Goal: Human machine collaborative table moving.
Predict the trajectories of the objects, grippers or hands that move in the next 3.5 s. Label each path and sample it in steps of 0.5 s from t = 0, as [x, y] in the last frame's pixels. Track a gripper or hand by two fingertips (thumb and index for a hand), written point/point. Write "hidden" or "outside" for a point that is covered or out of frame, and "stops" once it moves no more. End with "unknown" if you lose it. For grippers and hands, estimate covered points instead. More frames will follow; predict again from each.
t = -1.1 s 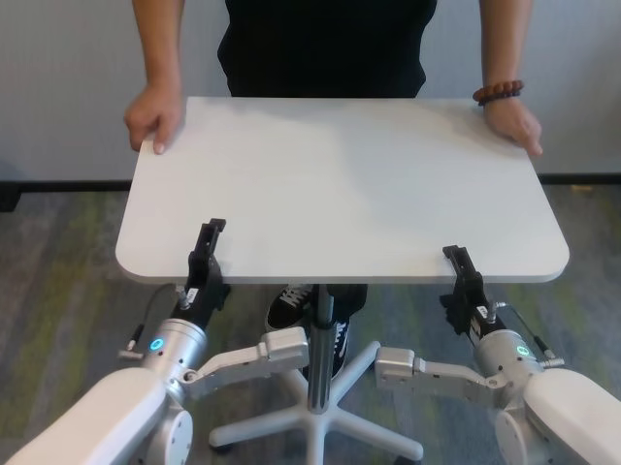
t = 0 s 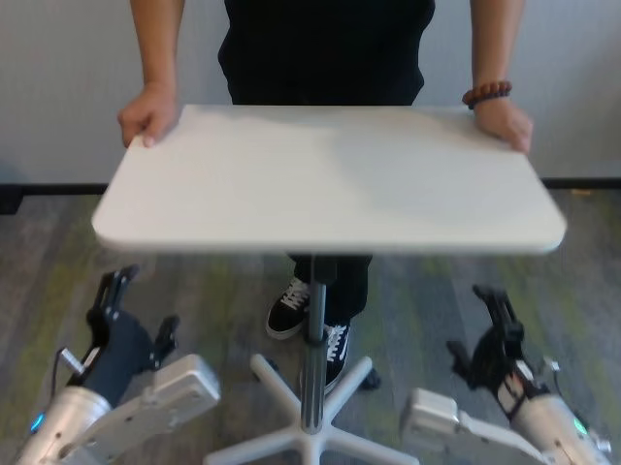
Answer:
white rolling pedestal table: [326, 204] [327, 211] [327, 218] stops
left gripper: [134, 268]/[175, 320] [119, 294]/[169, 344] [105, 319]/[164, 369] [92, 340]/[158, 389] [69, 329]/[143, 375] [61, 309]/[137, 353] [65, 302]/[142, 347] [68, 304]/[145, 349]
right gripper: [476, 289]/[451, 344] [490, 305]/[452, 358] [503, 321]/[452, 373] [517, 335]/[454, 386] [527, 335]/[459, 385] [532, 331]/[462, 380] stops
hand on the left: [148, 144]/[130, 146] [149, 154]/[131, 154] [150, 163]/[131, 162] [150, 171]/[132, 169] [150, 172]/[132, 171] [152, 172]/[134, 171] [151, 172]/[133, 171] [147, 171]/[129, 171]
hand on the right: [524, 151]/[521, 148] [521, 157]/[517, 154] [517, 164]/[513, 159] [514, 169]/[509, 164] [514, 169]/[510, 164] [517, 169]/[513, 165] [515, 168]/[511, 164] [510, 168]/[506, 163]

